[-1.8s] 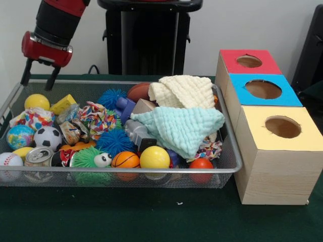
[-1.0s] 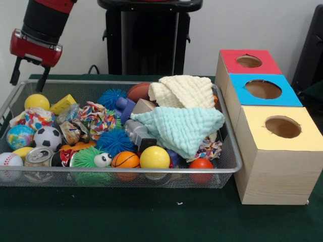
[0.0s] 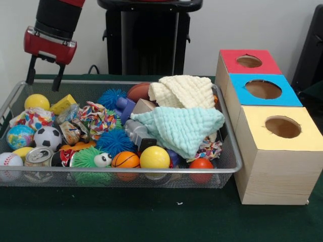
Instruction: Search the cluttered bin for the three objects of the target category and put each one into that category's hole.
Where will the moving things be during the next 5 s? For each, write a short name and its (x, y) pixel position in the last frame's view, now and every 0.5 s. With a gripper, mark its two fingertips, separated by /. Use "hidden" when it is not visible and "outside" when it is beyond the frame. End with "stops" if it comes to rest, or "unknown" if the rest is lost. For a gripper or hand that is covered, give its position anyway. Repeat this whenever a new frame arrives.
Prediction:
gripper: (48, 89)/(29, 84) (55, 88)/(36, 84) (56, 89)/(38, 84) (57, 90)/(39, 86) (59, 97)/(41, 93) (70, 101)/(52, 98) (82, 102)/(64, 100) (87, 102)/(69, 100) (91, 104)/(74, 103) (94, 105)/(77, 103) (94, 104)/(77, 103)

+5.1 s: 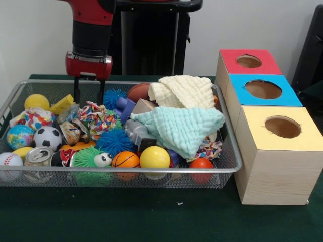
crumpled clear and blue plastic wrapper: (68, 114) (68, 114) (68, 114) (68, 114) (66, 114) (59, 113) (55, 115) (55, 115) (56, 115) (57, 116) (48, 118)
crumpled white multicoloured paper: (33, 119) (33, 119) (33, 119) (33, 119) (33, 119) (31, 120) (29, 120) (29, 120) (29, 120) (28, 119) (24, 120)
gripper: (94, 104)/(77, 103) (93, 105)/(76, 104) (92, 107)/(74, 106) (86, 107)/(69, 106) (74, 106)/(57, 104) (67, 108)/(51, 107) (62, 112)/(45, 110) (63, 112)/(46, 111) (63, 113)/(46, 111) (65, 116)/(48, 114) (55, 121)/(38, 119)

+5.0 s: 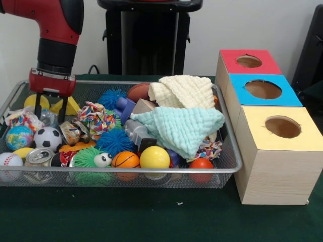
crumpled clear and blue plastic wrapper: (48, 118) (44, 118) (41, 119) (40, 119) (42, 118) (51, 114) (65, 109) (70, 104) (69, 91) (58, 98) (58, 97)
yellow ball: (37, 105) (37, 105) (37, 105) (37, 105) (37, 105) (39, 104) (45, 102) (47, 103) (40, 104) (37, 104) (37, 104)
crumpled white multicoloured paper: (24, 120) (23, 125) (22, 126) (21, 127) (22, 125) (24, 120) (26, 118) stops
gripper: (55, 121)/(38, 119) (51, 127)/(34, 125) (48, 130)/(31, 128) (47, 134)/(30, 132) (48, 135)/(30, 133) (57, 127)/(40, 125) (71, 121)/(55, 121) (78, 116)/(61, 116) (76, 102)/(60, 102) (72, 88)/(55, 87) (70, 83)/(53, 82)

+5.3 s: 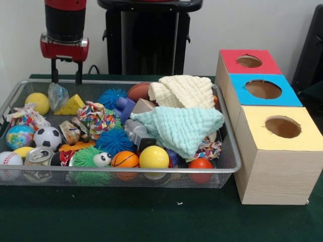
yellow toy cheese wedge: (71, 106) (72, 106) (78, 106) stops
gripper: (73, 84)/(56, 83) (80, 88)/(64, 88) (80, 89)/(64, 90) (79, 90)/(64, 91) (79, 90)/(64, 91) (72, 86)/(56, 86) (66, 82)/(49, 81) (77, 89)/(61, 89) (80, 94)/(66, 95) stops

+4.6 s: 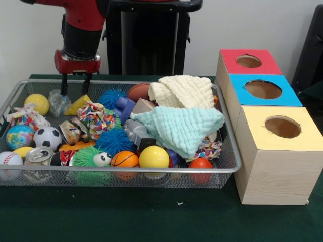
gripper: (79, 94)/(65, 95) (79, 94)/(64, 95) (70, 91)/(55, 92) (66, 90)/(50, 90) (68, 90)/(52, 91) (72, 94)/(57, 95) (71, 94)/(56, 95) (70, 94)/(55, 95) (67, 95)/(53, 96) (67, 95)/(52, 96) (67, 100)/(53, 102)

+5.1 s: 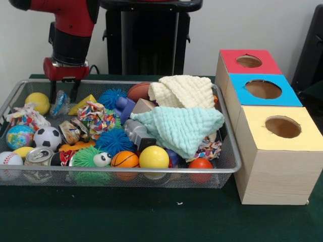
crumpled clear and blue plastic wrapper: (60, 104) (61, 110) (59, 112) (57, 114) (55, 116) (46, 115) (39, 107) (41, 94) (50, 82) (72, 72) (88, 60)
crumpled white multicoloured paper: (28, 118) (29, 118) (29, 118) (28, 119) (25, 119) (20, 118) (18, 114) (22, 114) (34, 119) stops
gripper: (68, 101)/(54, 103) (68, 109)/(55, 111) (64, 111)/(52, 112) (61, 113)/(54, 114) (58, 115)/(50, 115) (50, 113)/(41, 113) (44, 107)/(36, 107) (41, 93)/(32, 92) (55, 79)/(47, 78) (77, 70)/(69, 70) (90, 58)/(83, 59)

